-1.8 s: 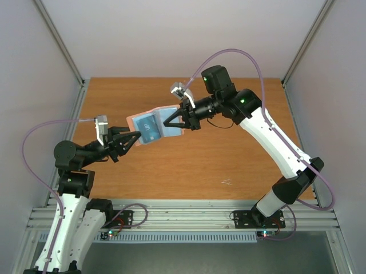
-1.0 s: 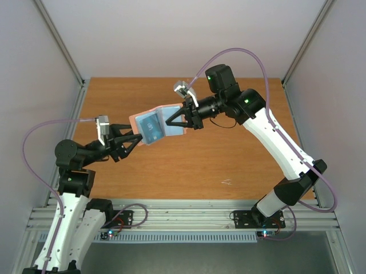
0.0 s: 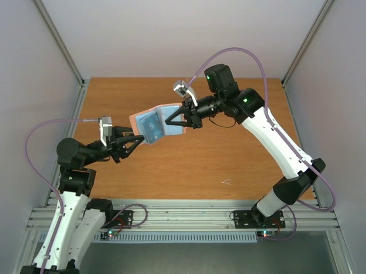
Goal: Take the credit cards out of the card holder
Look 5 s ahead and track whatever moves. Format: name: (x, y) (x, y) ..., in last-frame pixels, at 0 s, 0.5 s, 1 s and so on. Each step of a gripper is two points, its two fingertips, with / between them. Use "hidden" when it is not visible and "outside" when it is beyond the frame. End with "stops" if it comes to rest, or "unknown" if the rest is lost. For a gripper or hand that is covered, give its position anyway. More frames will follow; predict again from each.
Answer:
pink card holder: (158, 123) (153, 123) (153, 124) (155, 123) (153, 124) (146, 118) (142, 118) (146, 120) stops
blue VIP card: (152, 128) (152, 130) (150, 131) (150, 128) (148, 128) (145, 123) (143, 123) (146, 127) (146, 127) (147, 126) (150, 125)
teal card with stripe: hidden (165, 124) (165, 123) (166, 122) hidden (158, 117) (153, 111) (159, 114) stops
robot's left gripper: (142, 129)/(144, 135) (141, 126)/(144, 133) (142, 127)/(146, 139) (141, 127)/(145, 138) (143, 132)/(143, 132) (139, 126)/(139, 126) (140, 128)/(140, 128) stops
robot's right gripper: (166, 122)/(165, 121) (161, 123)/(161, 122) (161, 123)/(161, 122) (163, 122)/(163, 121) (161, 124)/(160, 124) (181, 109)/(185, 99) (161, 126)/(160, 115) (155, 129)/(154, 125) (154, 127)/(154, 127) (156, 126)/(156, 126) (161, 121)/(161, 121)

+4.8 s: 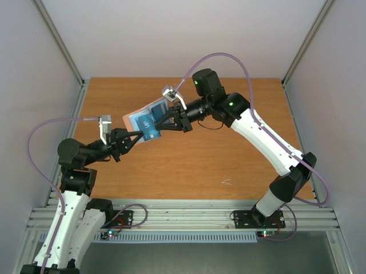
pink card holder: (148, 120) (150, 117) (152, 115) (154, 115) (155, 116) (150, 118) (146, 120) (150, 124) (159, 129) (134, 121) (114, 120)
blue VIP card: (148, 126) (155, 122) (164, 117) (164, 116) (153, 121) (153, 122) (154, 122) (179, 116) (187, 124) (179, 137) (179, 143)
teal card with stripe: (161, 113) (163, 111) (166, 109) (168, 112) (169, 115) (164, 116) (159, 116) hidden hidden hidden hidden
robot's left gripper: (142, 130)/(142, 131) (141, 130)/(141, 130) (140, 128)/(140, 128) (140, 128)/(140, 128) (141, 128)/(141, 128) (141, 126)/(143, 135) (142, 128)/(142, 128) (144, 124)/(144, 124) (162, 136)/(162, 136) (129, 119)/(129, 119) (117, 126)/(117, 126)
robot's right gripper: (156, 126)/(156, 126) (163, 120)/(163, 120) (172, 116)/(172, 116) (179, 114)/(179, 114) (161, 122)/(161, 122) (159, 121)/(159, 121) (159, 123)/(159, 123) (191, 113)/(191, 113) (193, 123)/(193, 123) (180, 136)/(180, 136) (180, 141)/(180, 141)

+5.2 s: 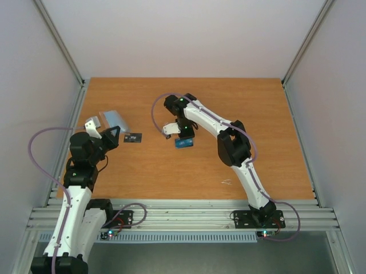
pink card holder: (114, 123) (115, 123) (117, 124) (125, 117) (136, 112) (134, 120) (131, 114) (135, 104) (147, 89) (151, 94) (133, 107)
blue VIP card: (184, 143) (184, 138) (185, 134) stops
teal card with stripe: hidden hidden hidden hidden (149, 114) (149, 124) (145, 115) (149, 103) (158, 89) (160, 94) (141, 107)
robot's left gripper: (118, 127)/(118, 127) (119, 127)/(119, 127) (120, 128)/(120, 128) (129, 123)/(129, 123) (129, 120)/(129, 121) (124, 129)/(124, 130) (121, 122)/(121, 122) (109, 108)/(118, 117) (114, 112)/(126, 127) (119, 107)/(122, 109) (137, 115)/(140, 116)
robot's right gripper: (184, 137)/(184, 137) (185, 133)/(185, 133) (186, 128)/(185, 127) (181, 117)/(178, 102) (172, 113)/(174, 79) (162, 138)/(153, 106) (155, 137)/(150, 105) (150, 116)/(150, 114) (158, 95)/(158, 94) (164, 100)/(164, 99) (145, 115)/(145, 114)

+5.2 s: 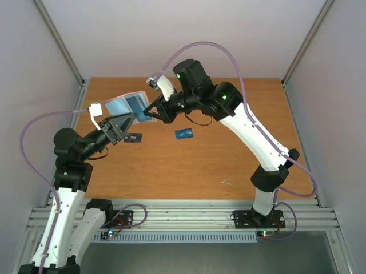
pink card holder: (130, 108) (126, 104) (121, 105) (124, 109) (128, 115) (131, 118) (133, 118) (167, 101) (201, 84) (220, 79) (225, 81)
teal card with stripe: (137, 108) (134, 104) (129, 105) (133, 108) (135, 116) (138, 120) (139, 120) (137, 118) hidden hidden hidden
robot's left gripper: (132, 113)/(134, 114) (132, 109)/(134, 111) (131, 107)/(131, 109) (132, 112)/(132, 112) (135, 119)/(135, 119) (133, 118)/(134, 120) (132, 117)/(132, 117) (129, 116)/(129, 116) (155, 110)/(155, 110) (188, 119)/(188, 119) (190, 124)/(190, 124)
robot's right gripper: (143, 113)/(143, 112) (139, 111)/(140, 110) (136, 111)/(136, 110) (138, 126)/(136, 113) (147, 116)/(145, 108) (147, 113)/(147, 112) (149, 113)/(149, 112) (181, 93)/(181, 92) (213, 80)/(213, 80) (235, 76)/(235, 75) (236, 80)/(237, 79)

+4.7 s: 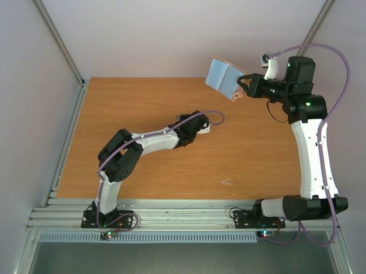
pink card holder: (226, 79) (225, 83) (225, 86) (223, 87) (205, 102) (178, 126) (166, 133) (161, 126) (157, 125) (155, 127) (152, 128)
robot's left gripper: (189, 119)/(189, 119) (187, 130)/(187, 130) (189, 132)/(189, 132) (187, 126)/(188, 139) (165, 126)/(173, 147) (160, 134)/(165, 155) (161, 141)/(161, 142) (158, 133)/(158, 133) (155, 133)/(155, 133) (154, 133)/(155, 134) (154, 130)/(154, 131)
robot's right gripper: (237, 78)/(237, 77) (236, 81)/(236, 81) (237, 84)/(237, 84) (236, 85)/(236, 85) (220, 100)/(220, 100) (192, 122)/(192, 121) (180, 133)/(179, 127) (166, 140)/(167, 116) (181, 146)/(180, 111) (174, 137)/(173, 111) (157, 152)/(159, 124)

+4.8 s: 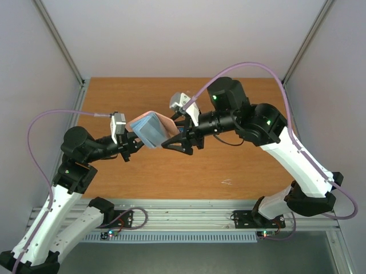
pink card holder: (153, 129) (150, 127) (148, 126) (151, 127) (153, 128) (149, 124) (140, 121) (135, 121) (139, 120) (143, 118) (146, 115)
robot's left gripper: (154, 131)/(154, 131) (153, 129)/(154, 130) (153, 129)/(153, 129) (153, 131)/(154, 133) (150, 126)/(156, 143) (148, 132)/(148, 132) (132, 128)/(133, 128) (126, 126)/(127, 126) (110, 136)/(111, 136) (133, 125)/(134, 125) (145, 121)/(146, 122)
robot's right gripper: (164, 149)/(163, 122) (149, 144)/(157, 115) (152, 131)/(157, 116) (161, 119)/(161, 119) (165, 122)/(165, 122) (162, 128)/(164, 120) (166, 128)/(167, 118) (129, 143)/(129, 138) (132, 141)/(133, 136) (138, 117)/(139, 114) (151, 118)/(151, 112)

